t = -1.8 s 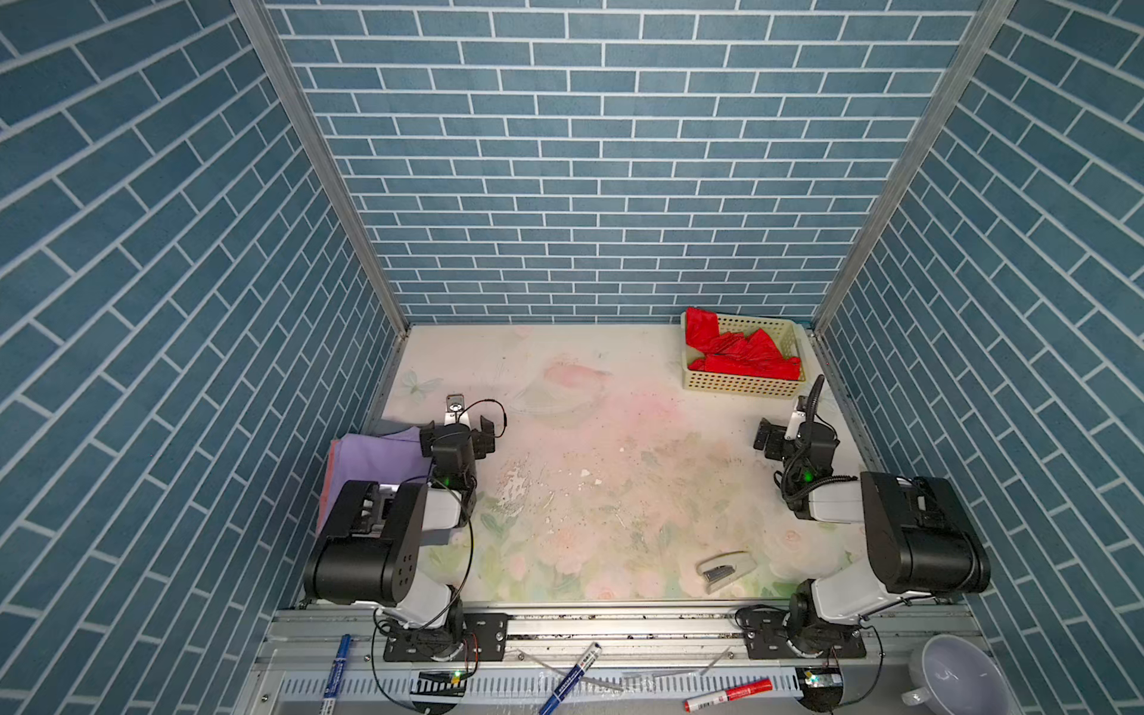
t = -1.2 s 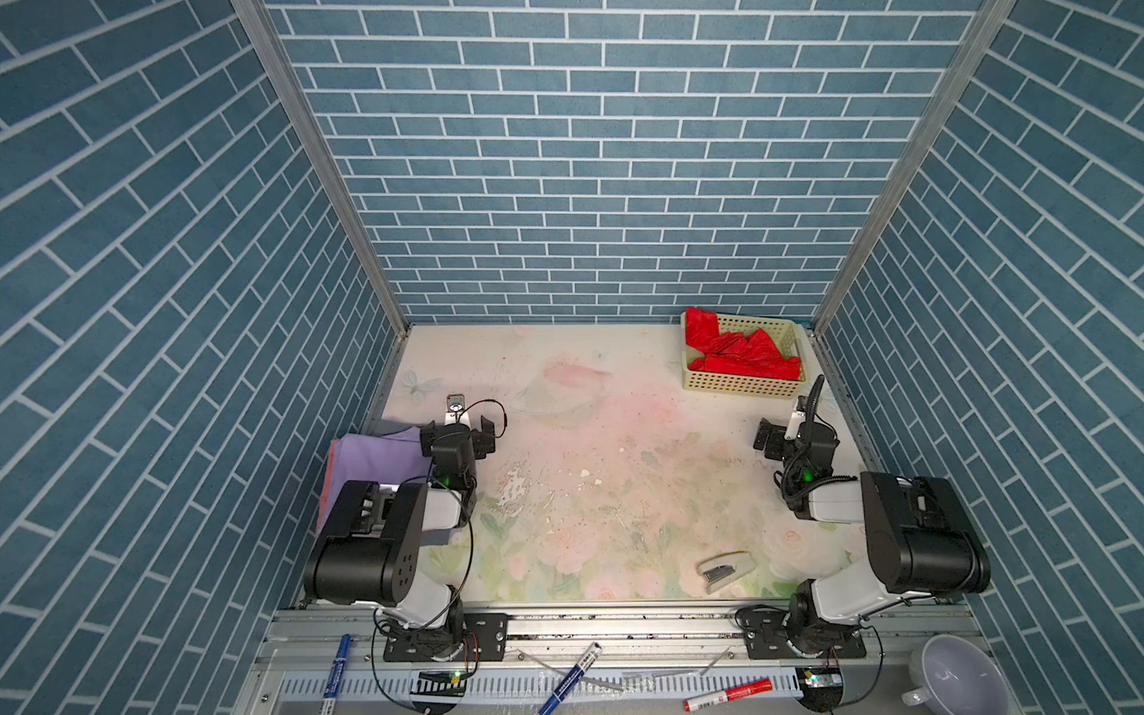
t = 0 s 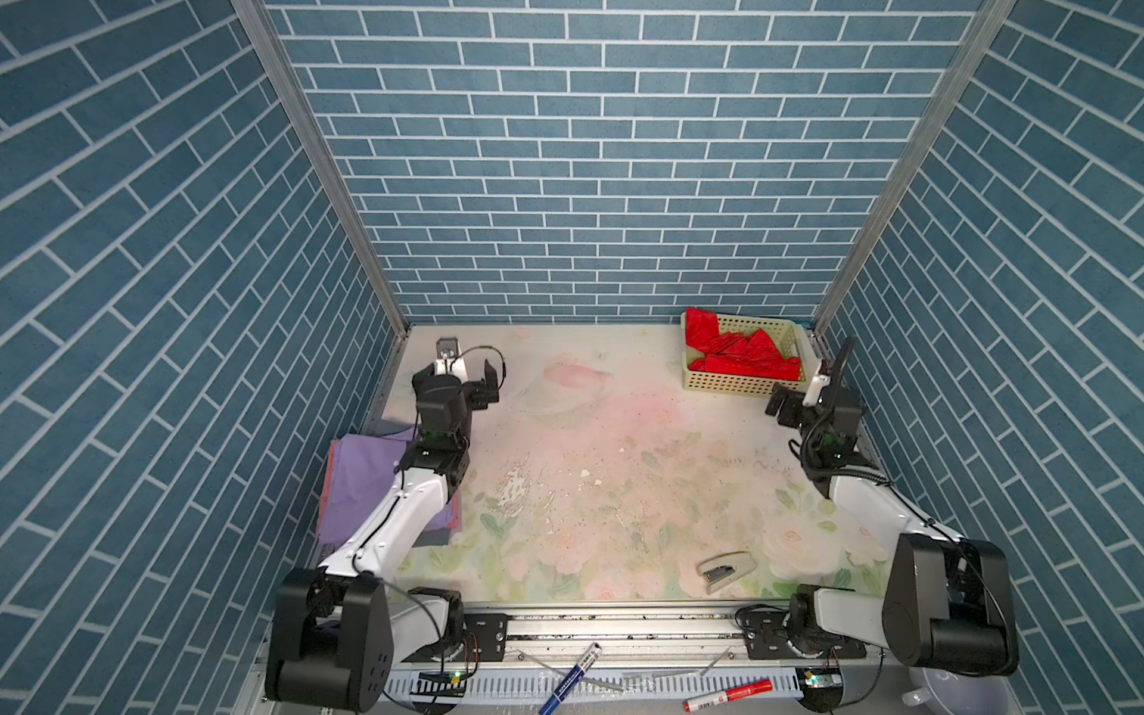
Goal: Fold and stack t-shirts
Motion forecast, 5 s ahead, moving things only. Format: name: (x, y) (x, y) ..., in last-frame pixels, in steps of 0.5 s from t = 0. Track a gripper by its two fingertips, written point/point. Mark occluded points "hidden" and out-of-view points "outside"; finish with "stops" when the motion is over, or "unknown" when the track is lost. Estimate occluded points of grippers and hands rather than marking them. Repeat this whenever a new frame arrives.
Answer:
red t-shirt: (737, 352) (737, 352) (737, 352) (734, 352) (726, 342) (678, 342) (621, 367) (618, 391) (618, 391) (608, 396) (593, 401)
light green plastic basket: (742, 356) (742, 356) (742, 356) (741, 357) (740, 359) (740, 359) (740, 359) (740, 358) (742, 356) (761, 351) (783, 345)
left gripper: (424, 368)/(488, 361) (546, 334)/(582, 333) (625, 308)/(647, 316) (654, 308)/(672, 319) (649, 311)/(666, 322) (610, 308)/(627, 320) (567, 323)/(584, 340) (585, 362)/(593, 385) (599, 383)/(602, 395) (588, 396)/(591, 402) (573, 405)/(577, 410)
right gripper: (776, 386)/(836, 393) (735, 348)/(771, 343) (724, 330)/(746, 318) (730, 347)/(742, 337) (728, 329)/(733, 323) (698, 305)/(708, 297) (661, 316)/(679, 302) (644, 343)/(660, 327) (643, 349)/(657, 332) (674, 353)/(688, 336) (688, 357)/(705, 340)

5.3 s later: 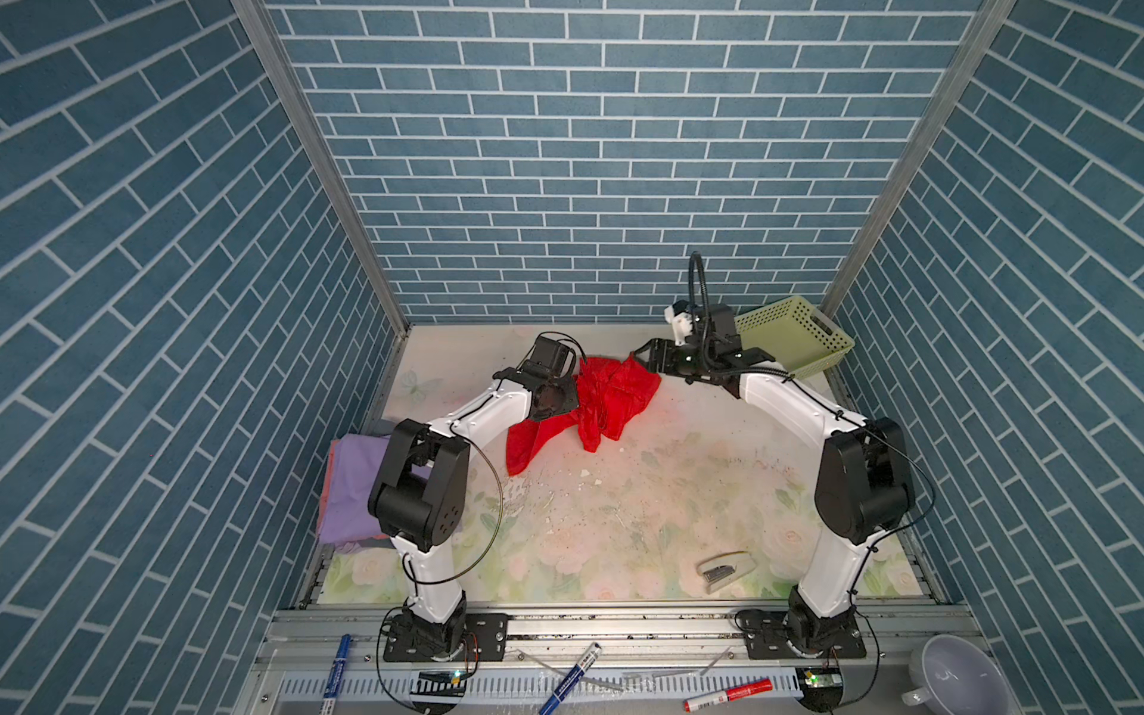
red t-shirt: (586, 404) (573, 409) (567, 409) (615, 341) (584, 376) (561, 409) (566, 413) (572, 413) (574, 410) (588, 401) (600, 411)
left gripper: (572, 402)/(576, 408) (571, 401)/(575, 406) (568, 395)/(572, 400) (540, 316)/(543, 322) (528, 324)/(531, 330) (523, 350)/(527, 360) (532, 367)/(540, 391) (563, 397)/(570, 418) (546, 408)/(549, 413) (496, 356)/(499, 361) (488, 355)/(495, 365)
right gripper: (635, 361)/(652, 341) (602, 400)/(616, 383) (608, 399)/(611, 393) (665, 304)/(669, 299) (677, 314)/(684, 305) (670, 340)/(689, 320) (636, 378)/(651, 357) (626, 393)/(635, 372) (643, 384)/(646, 378) (677, 360)/(679, 349) (702, 391)/(706, 365)

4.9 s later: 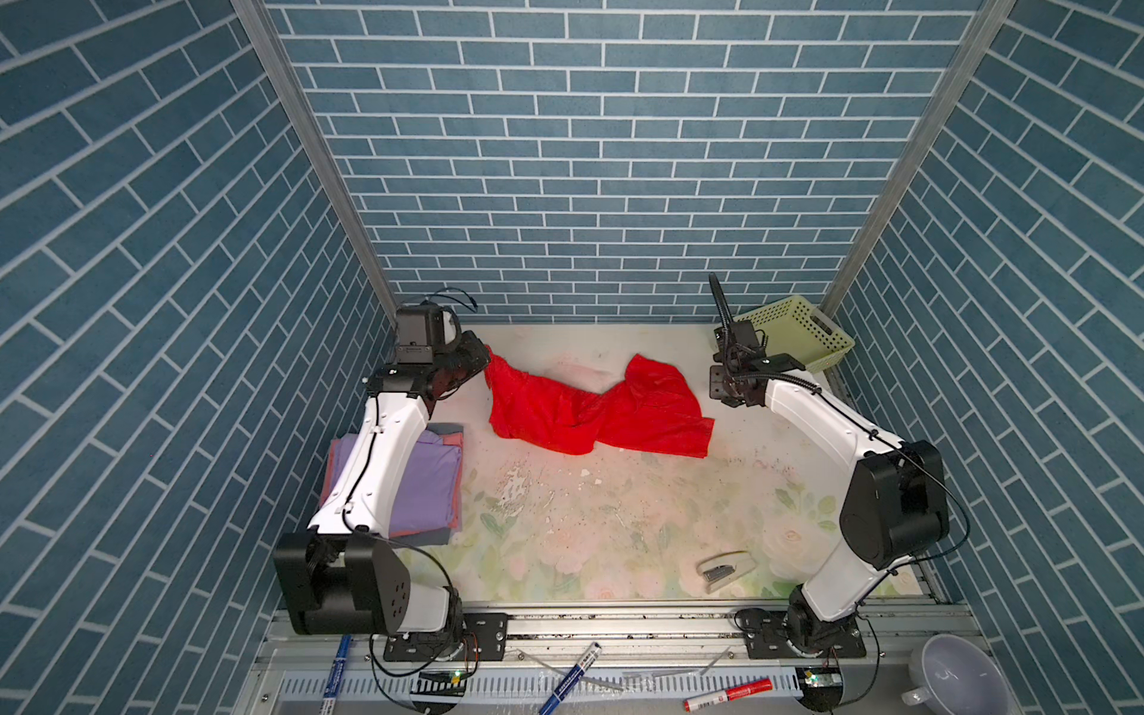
red t-shirt: (601, 409) (597, 416) (597, 416) (597, 415) (615, 383) (599, 347) (637, 382) (629, 403) stops
left gripper: (484, 350)/(488, 356) (501, 384)/(517, 408) (504, 444)/(519, 461) (511, 440)/(515, 445) (495, 357)/(499, 365) (483, 334)/(486, 340) (500, 354)/(507, 362) (512, 363)/(527, 376) (573, 368)/(588, 390) (625, 425)/(634, 453) (631, 445)/(632, 467)
right gripper: (711, 393)/(715, 366) (661, 386)/(667, 364) (618, 393)/(626, 376) (622, 393)/(626, 388) (674, 311)/(677, 306) (740, 273)/(744, 266) (723, 285)/(727, 274) (663, 314)/(668, 293) (684, 339)/(690, 312) (696, 418)/(703, 391) (700, 456)/(705, 435)

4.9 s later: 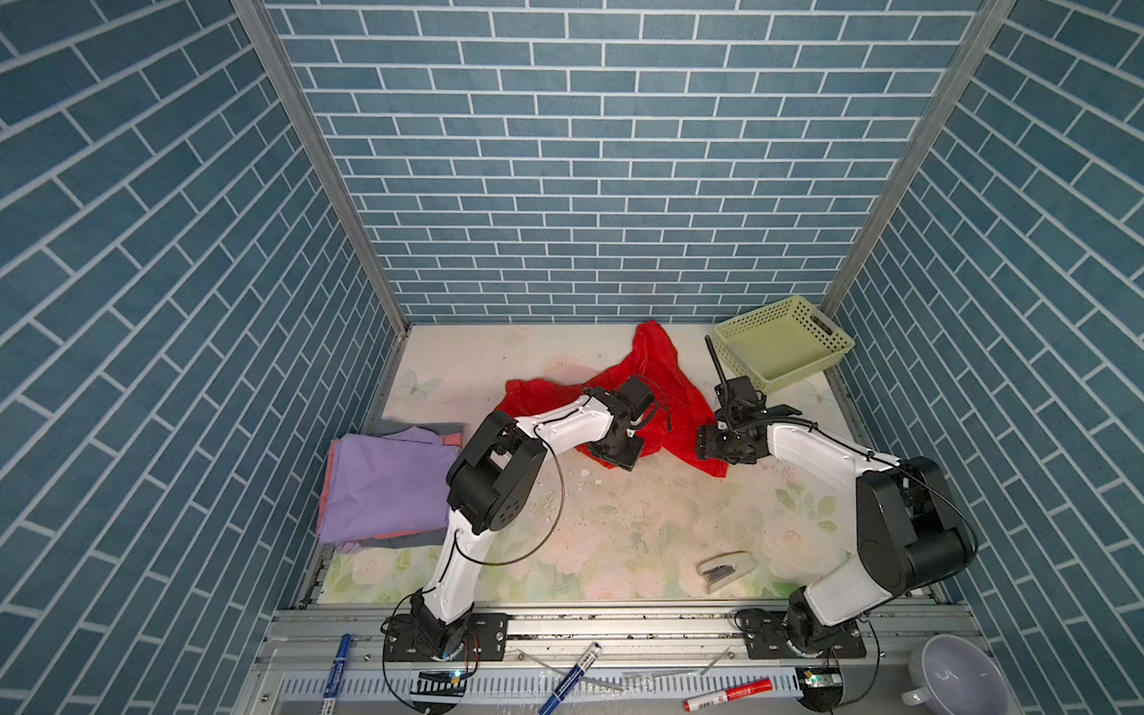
red t-shirt: (627, 408) (627, 408) (633, 402) (615, 395) (605, 393) (606, 395) (606, 395) (609, 390) (594, 382) stops
left gripper: (631, 443)/(633, 468) (629, 454)/(631, 459) (599, 388)/(601, 395) (584, 321)/(587, 327) (560, 298)/(566, 312) (554, 384)/(561, 409) (557, 445)/(562, 458) (551, 441)/(554, 446) (517, 369)/(521, 374) (517, 348)/(526, 368) (516, 365)/(525, 387)
right gripper: (699, 456)/(704, 431) (703, 458)/(706, 452) (710, 443)/(713, 438) (715, 440)/(719, 433) (719, 438)/(723, 431) (714, 436)/(719, 419) (711, 433)/(715, 412) (718, 425)/(722, 414) (729, 399)/(733, 393) (717, 398)/(720, 391) (714, 398)/(718, 391)

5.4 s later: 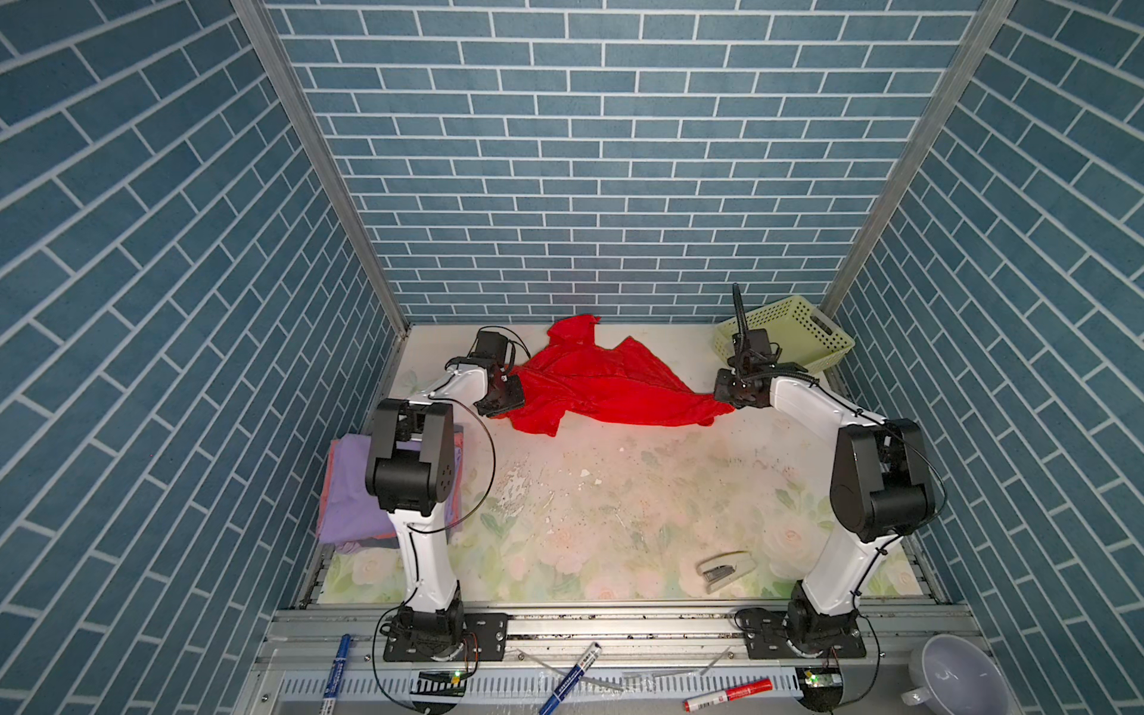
red t-shirt: (594, 384) (592, 376) (593, 349) (608, 351) (604, 327) (585, 336) (586, 392) (592, 400) (592, 400) (595, 408) (599, 425)
left gripper: (513, 383)/(520, 404) (504, 363)/(507, 369) (444, 292)/(447, 300) (426, 257)/(430, 264) (463, 219)/(467, 226) (448, 309)/(452, 316) (456, 390)/(469, 407) (498, 371)/(515, 395) (535, 382)/(546, 403) (537, 406)/(545, 423) (529, 434)/(536, 449)
right gripper: (715, 397)/(719, 390) (726, 365)/(730, 357) (769, 271)/(774, 264) (778, 212)/(783, 205) (757, 206)/(761, 199) (765, 275)/(768, 268) (750, 348)/(756, 330) (711, 354)/(723, 331) (675, 372)/(688, 354) (676, 405)/(687, 389) (695, 443)/(704, 427)

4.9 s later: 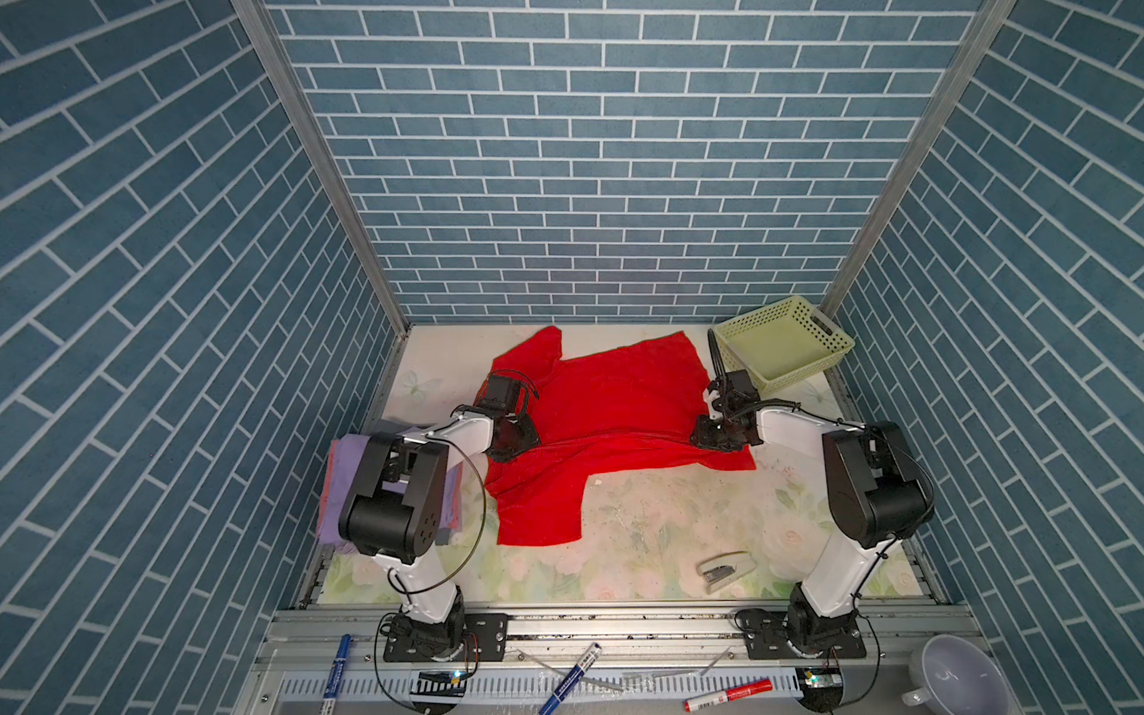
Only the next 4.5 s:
red t-shirt: (599, 420) (597, 427) stops
left gripper: (529, 431)/(536, 445) (536, 367)/(545, 390) (542, 368)/(551, 387) (543, 359)/(552, 379) (543, 343)/(551, 366) (540, 345)/(545, 368) (538, 360)/(542, 375) (538, 355)/(542, 367) (533, 349)/(536, 361) (527, 355)/(531, 368)
right gripper: (692, 440)/(701, 424) (678, 369)/(686, 349) (671, 375)/(678, 356) (683, 386)/(689, 367) (699, 393)/(704, 372) (690, 370)/(697, 349) (694, 378)/(699, 365) (695, 373)/(699, 365) (696, 359)/(699, 352) (697, 357)/(701, 350)

